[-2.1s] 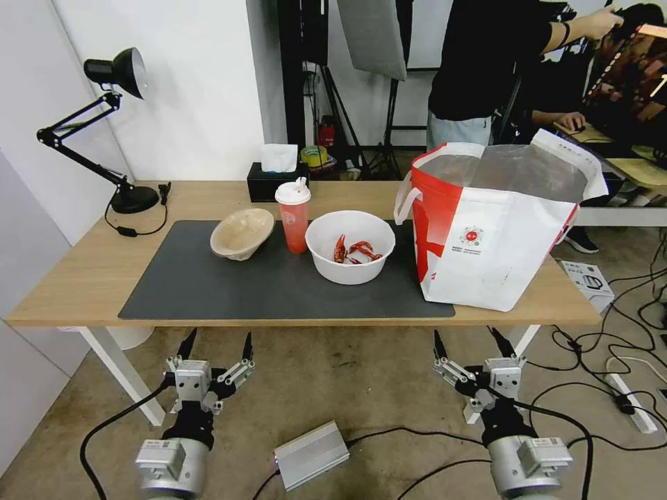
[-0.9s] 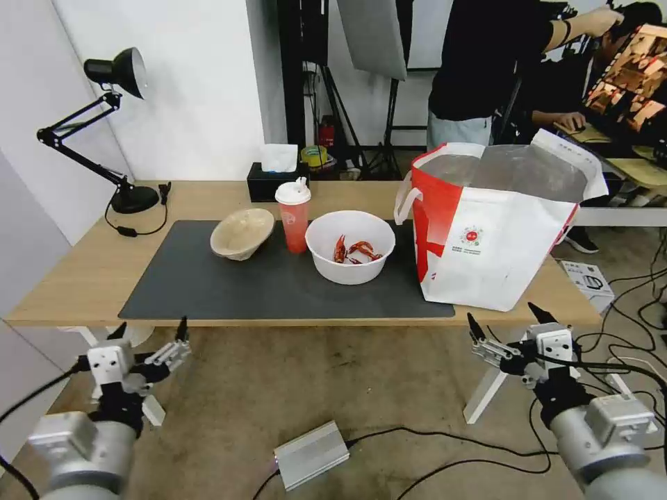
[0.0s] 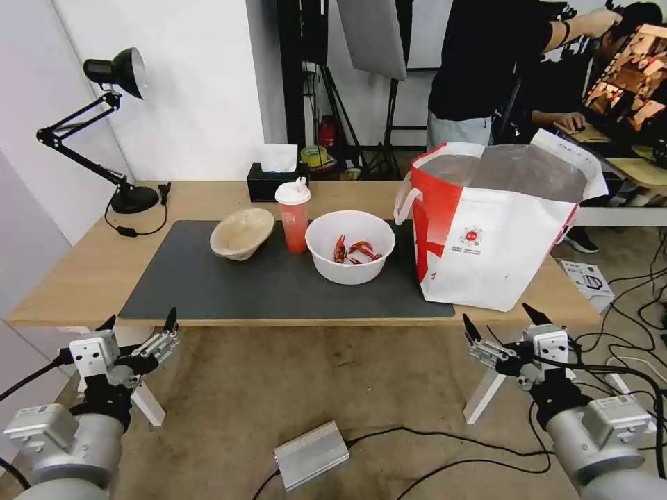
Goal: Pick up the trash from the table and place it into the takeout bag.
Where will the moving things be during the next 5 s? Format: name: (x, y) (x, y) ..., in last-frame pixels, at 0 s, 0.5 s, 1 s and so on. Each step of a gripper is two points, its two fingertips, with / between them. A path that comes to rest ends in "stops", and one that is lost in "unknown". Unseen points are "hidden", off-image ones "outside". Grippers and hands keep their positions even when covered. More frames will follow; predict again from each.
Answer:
robot's left gripper: (112, 320)/(175, 310) (118, 320)/(180, 310) (119, 320)/(181, 310) (120, 321)/(182, 310) (119, 322)/(182, 311) (123, 322)/(185, 311) (131, 326)/(191, 315) (135, 327)/(194, 316) stops
robot's right gripper: (526, 306)/(465, 316) (507, 294)/(449, 306) (474, 268)/(421, 290) (444, 233)/(398, 264) (420, 213)/(381, 249) (403, 214)/(369, 249) (405, 227)/(375, 260) (402, 232)/(376, 263) (385, 228)/(363, 263) (363, 231)/(349, 271) (353, 233)/(342, 273)

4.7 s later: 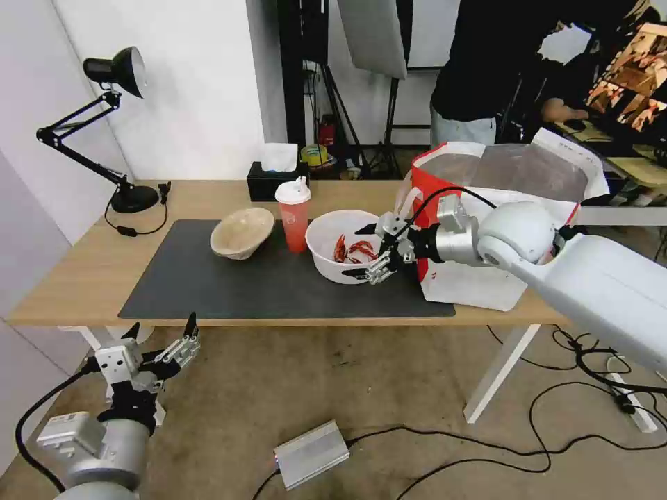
robot's left gripper: (136, 327)/(194, 315) (143, 331)/(200, 319) stops
robot's right gripper: (357, 233)/(344, 273) (351, 236)/(340, 276) (349, 238)/(340, 276) (345, 238)/(336, 275) (343, 243)/(334, 279) (340, 246)/(330, 280) (340, 248)/(329, 281) (334, 261)/(329, 277) (327, 271)/(327, 271) (327, 270)/(327, 270) (340, 263)/(340, 263)

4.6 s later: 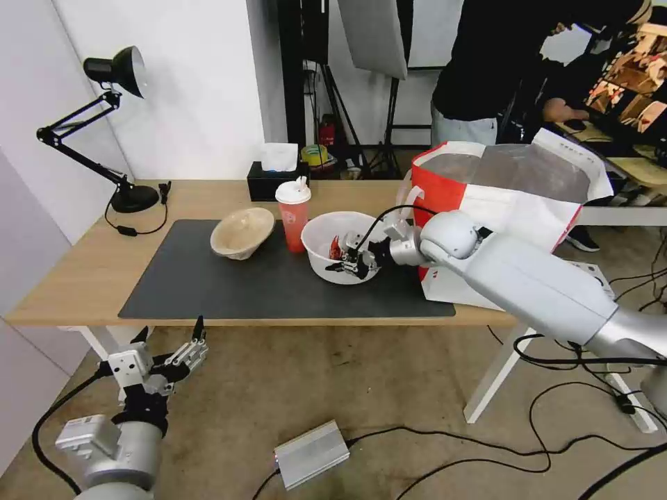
white plastic bowl with crayfish shells: (346, 248) (350, 251) (353, 253) (356, 256) (360, 246) (365, 223) (369, 186) (376, 149) (396, 121) (430, 115) (465, 117)
robot's right gripper: (329, 268)/(329, 268) (342, 263)/(342, 264) (343, 269)/(343, 269) (337, 283)/(337, 283) (341, 273)/(341, 273) (344, 250)/(344, 251) (347, 211)/(347, 211) (352, 167)/(352, 167) (372, 136)/(372, 137) (407, 125)/(407, 125) (443, 129)/(443, 129)

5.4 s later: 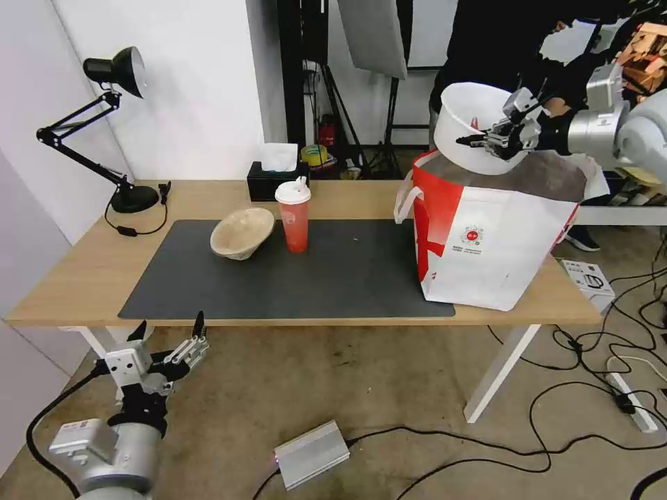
white plastic bowl with crayfish shells: (485, 128) (495, 136) (489, 142) (485, 135) (480, 131) (475, 137) (472, 145) (468, 158) (465, 170) hidden hidden
robot's right gripper: (461, 141)/(461, 141) (466, 155)/(466, 155) (461, 165)/(461, 165) (459, 140)/(459, 140) (455, 142)/(455, 142) (450, 140)/(450, 140) (450, 146)/(450, 146) (446, 159)/(446, 159) (455, 146)/(445, 153) (470, 139)/(446, 156) (473, 138)/(446, 157)

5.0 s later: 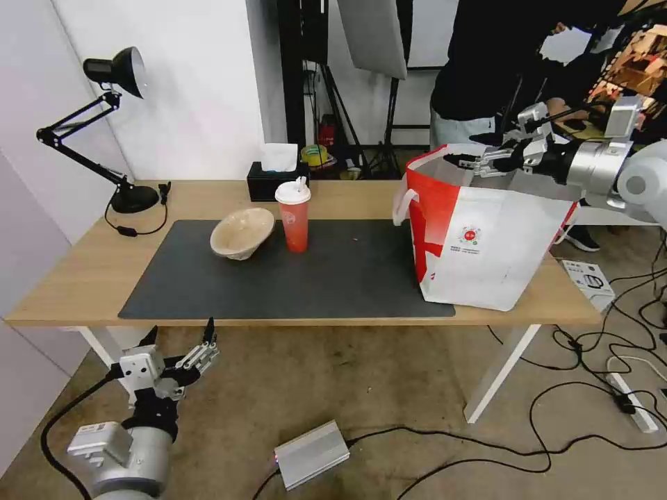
robot's left gripper: (154, 331)/(212, 320) (153, 330)/(211, 319) (144, 331)/(203, 319) (135, 330)/(196, 316) stops
robot's right gripper: (473, 138)/(446, 157) (470, 116)/(440, 140) (444, 103)/(399, 120) (451, 142)/(401, 156) (468, 212)/(416, 223) (499, 263)/(442, 266) (503, 287)/(445, 289) (501, 304)/(444, 305) (497, 316)/(441, 318) stops

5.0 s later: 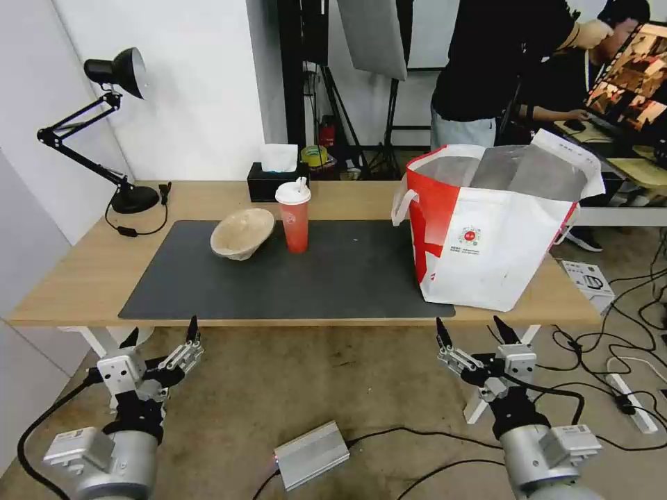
robot's left gripper: (135, 333)/(195, 319) (133, 333)/(194, 318) (132, 332)/(192, 317) (130, 334)/(191, 319) (129, 336)/(189, 321) (123, 338)/(184, 321) stops
robot's right gripper: (495, 318)/(439, 320) (448, 293)/(397, 310) (423, 272)/(375, 298) (392, 247)/(347, 274) (364, 237)/(322, 261) (344, 225)/(303, 245) (332, 226)/(290, 242) (331, 225)/(291, 237) (327, 223)/(287, 234) (319, 218)/(281, 228) (310, 208)/(272, 216)

